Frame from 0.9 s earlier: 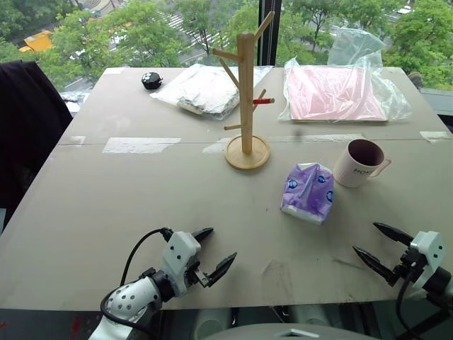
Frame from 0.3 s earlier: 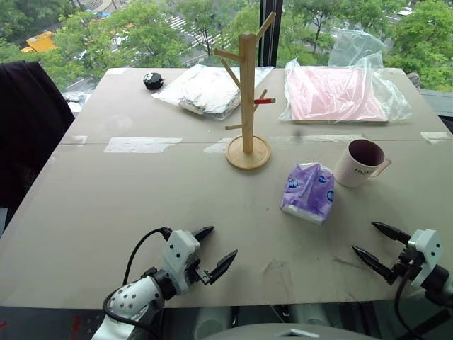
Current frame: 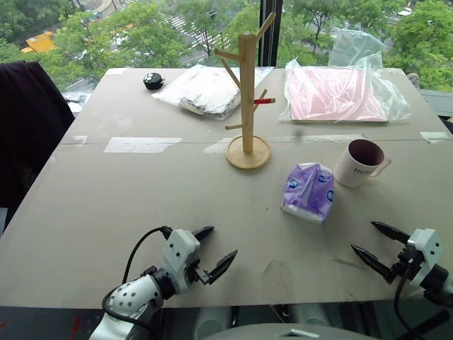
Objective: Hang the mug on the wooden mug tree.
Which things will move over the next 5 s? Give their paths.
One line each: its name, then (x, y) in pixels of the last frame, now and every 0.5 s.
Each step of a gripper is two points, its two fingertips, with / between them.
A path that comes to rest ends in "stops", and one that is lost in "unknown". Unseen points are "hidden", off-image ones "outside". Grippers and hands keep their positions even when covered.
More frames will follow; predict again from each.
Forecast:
purple tissue pack: (308, 193) (308, 193) (303, 191) (303, 193) (413, 162) (442, 208) (442, 208) (442, 208) (442, 208) (442, 208) hidden
pale pink mug: (360, 164) (360, 164) (360, 164) (360, 164) (360, 164) (360, 164) (360, 164) (360, 164) (360, 164) (358, 167) (324, 157)
left gripper: (214, 227)/(238, 249) (230, 186)/(250, 219) (235, 203)/(251, 242) (236, 202)/(251, 242) (291, 175)/(302, 217) (319, 173)/(328, 213) (318, 175)/(328, 215) (303, 169)/(317, 205) (297, 160)/(314, 193) (292, 165)/(308, 197) (259, 157)/(284, 181)
right gripper: (371, 222)/(351, 244) (333, 188)/(312, 199) (309, 193)/(299, 196) (307, 196)/(302, 198) outside outside (419, 169)/(395, 173) (399, 166)/(377, 174) (387, 168)/(370, 175) (377, 174)/(369, 180) (343, 144)/(340, 151)

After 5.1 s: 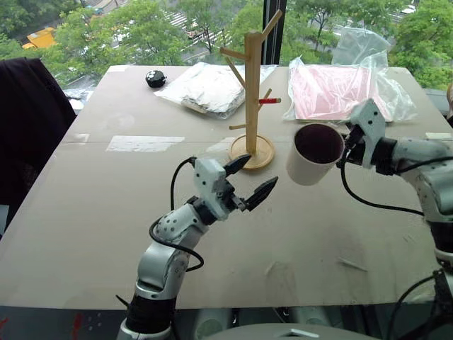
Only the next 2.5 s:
pale pink mug: (316, 154) (296, 134) (278, 122) (274, 122) (274, 125) (271, 129)
left gripper: (251, 155)/(278, 177) (238, 148)/(268, 169) (234, 144)/(266, 165) (221, 143)/(253, 159) (219, 151)/(251, 166) (222, 166)/(251, 182)
right gripper: (335, 136)/(333, 143) (306, 104)/(305, 110) (283, 92)/(283, 99) (288, 89)/(285, 102) (312, 86)/(302, 112) (331, 111)/(316, 138)

